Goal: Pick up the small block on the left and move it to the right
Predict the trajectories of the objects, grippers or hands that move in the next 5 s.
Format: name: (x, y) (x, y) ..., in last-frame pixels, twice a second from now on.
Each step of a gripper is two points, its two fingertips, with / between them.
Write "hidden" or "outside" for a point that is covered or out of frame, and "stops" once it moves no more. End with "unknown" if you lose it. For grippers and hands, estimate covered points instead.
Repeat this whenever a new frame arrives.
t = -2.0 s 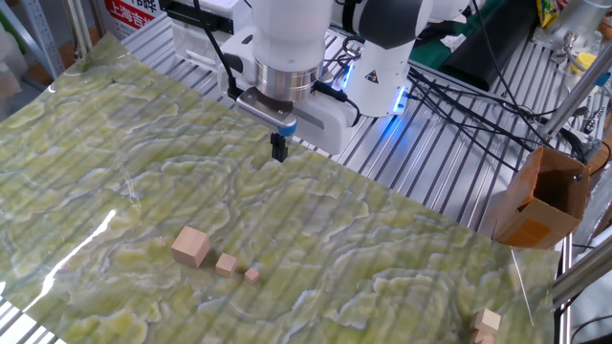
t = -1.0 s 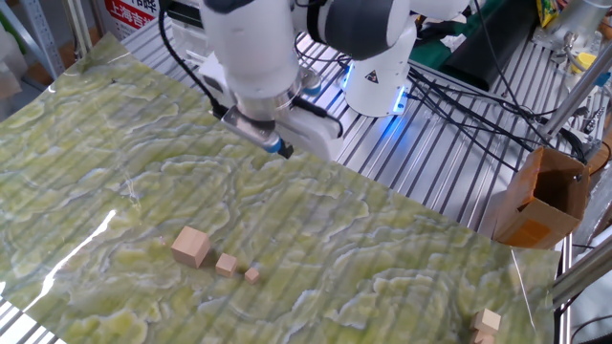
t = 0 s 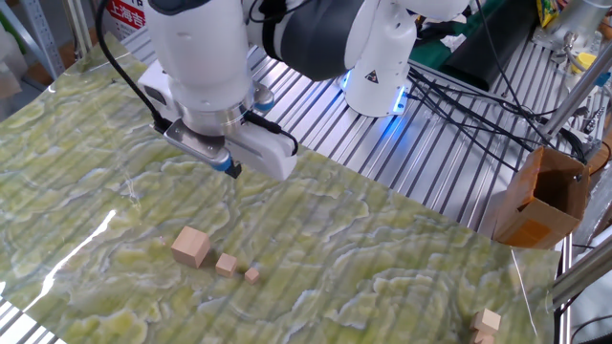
gripper: (232, 172)/(232, 172) (229, 171)/(229, 171) (227, 172)/(227, 172) (228, 172)/(228, 172) (228, 172)/(228, 172) (227, 172)/(227, 172) (227, 172)/(227, 172) (227, 172)/(227, 172) (212, 160)/(242, 184) (177, 168)/(218, 197) (145, 192)/(186, 217)

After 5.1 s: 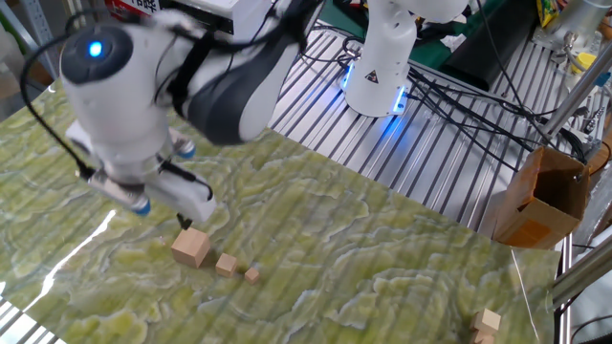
gripper: (142, 203)/(184, 226) (143, 217)/(184, 238) (154, 225)/(194, 245) (157, 227)/(197, 247) (159, 228)/(198, 247) (164, 225)/(203, 244) (166, 222)/(205, 243) (167, 223)/(206, 242) (168, 230)/(207, 250) (170, 240)/(207, 259) (170, 240)/(208, 259)

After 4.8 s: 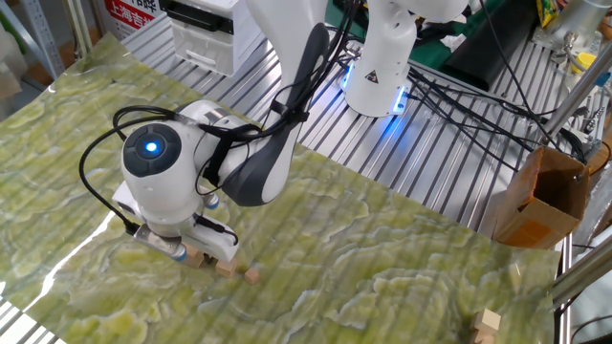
large wooden cube: (190, 247) (190, 247) (188, 247) (188, 244) (190, 233) (200, 219) (217, 222) (231, 228) (246, 245) (251, 253) (252, 254)
gripper: (170, 240)/(208, 259) (170, 240)/(208, 259) (170, 240)/(208, 259) (178, 244)/(199, 254) (179, 224)/(199, 235) (197, 211)/(217, 224) (206, 213)/(226, 227) (223, 221)/(242, 235) (243, 236)/(260, 253) (248, 244)/(264, 262) (248, 243)/(263, 261)

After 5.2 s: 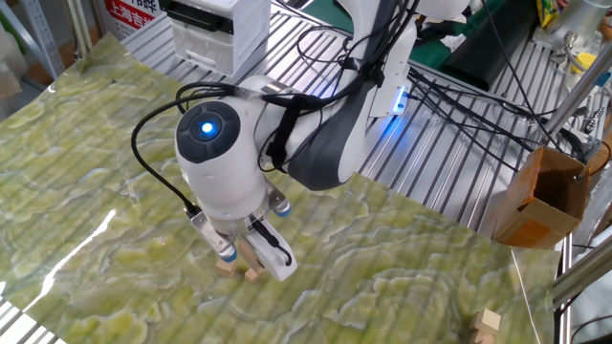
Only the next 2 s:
large wooden cube: (252, 254) (252, 254) (258, 256) (279, 270) (285, 278)
gripper: (247, 242)/(263, 260) (247, 243)/(263, 260) (250, 244)/(268, 260) (271, 261)/(290, 277) (276, 270)/(294, 286)

